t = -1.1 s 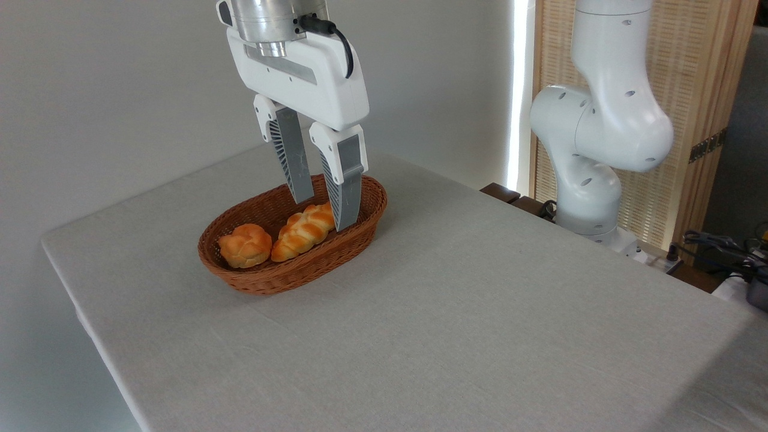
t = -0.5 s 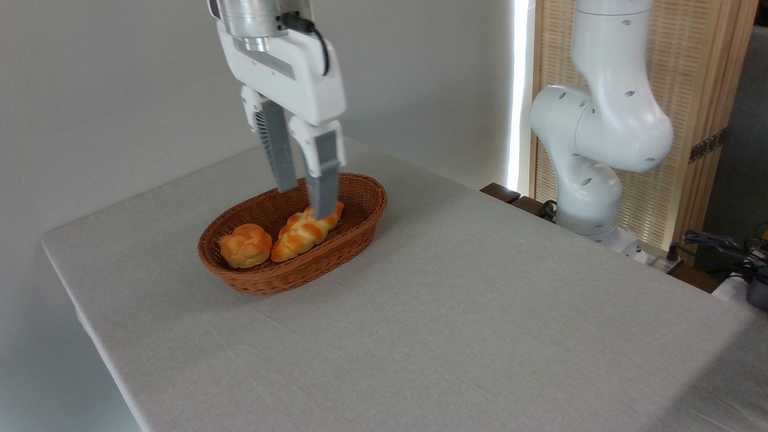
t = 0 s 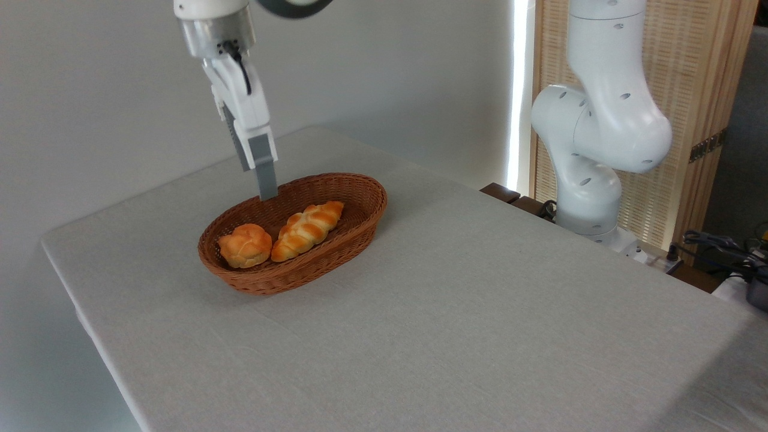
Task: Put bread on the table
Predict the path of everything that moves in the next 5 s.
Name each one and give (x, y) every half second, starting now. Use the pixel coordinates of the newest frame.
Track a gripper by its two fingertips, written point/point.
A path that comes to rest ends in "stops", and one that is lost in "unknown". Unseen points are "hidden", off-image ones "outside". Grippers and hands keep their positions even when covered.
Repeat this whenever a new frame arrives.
round orange bread roll: (245, 245) (245, 245) (245, 245) (245, 245) (245, 245) (246, 246) (248, 244) (249, 242) (254, 233) (268, 246) (295, 290)
robot gripper: (248, 170)/(269, 198) (252, 179)/(266, 205) (253, 184)/(263, 210) (246, 194)/(253, 219) (240, 213)/(242, 239) (239, 228)/(241, 254) (239, 234)/(240, 252) (240, 230)/(241, 248) (243, 218)/(247, 236) (253, 231)/(261, 248) (277, 276)/(289, 293)

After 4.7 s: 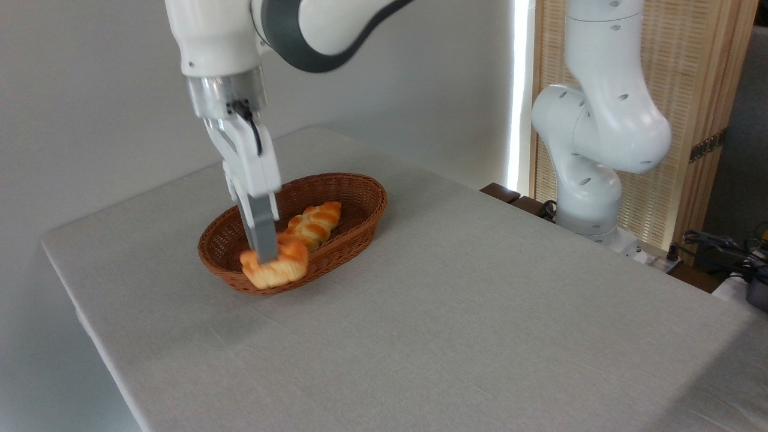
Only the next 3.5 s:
round orange bread roll: (275, 260) (308, 309) (317, 328) stops
robot gripper: (258, 245)/(269, 262) (290, 297)/(303, 315) (294, 307)/(314, 332) (279, 302)/(308, 335) (279, 249)/(319, 280) (299, 204)/(343, 233) (299, 193)/(338, 221) (300, 193)/(339, 221)

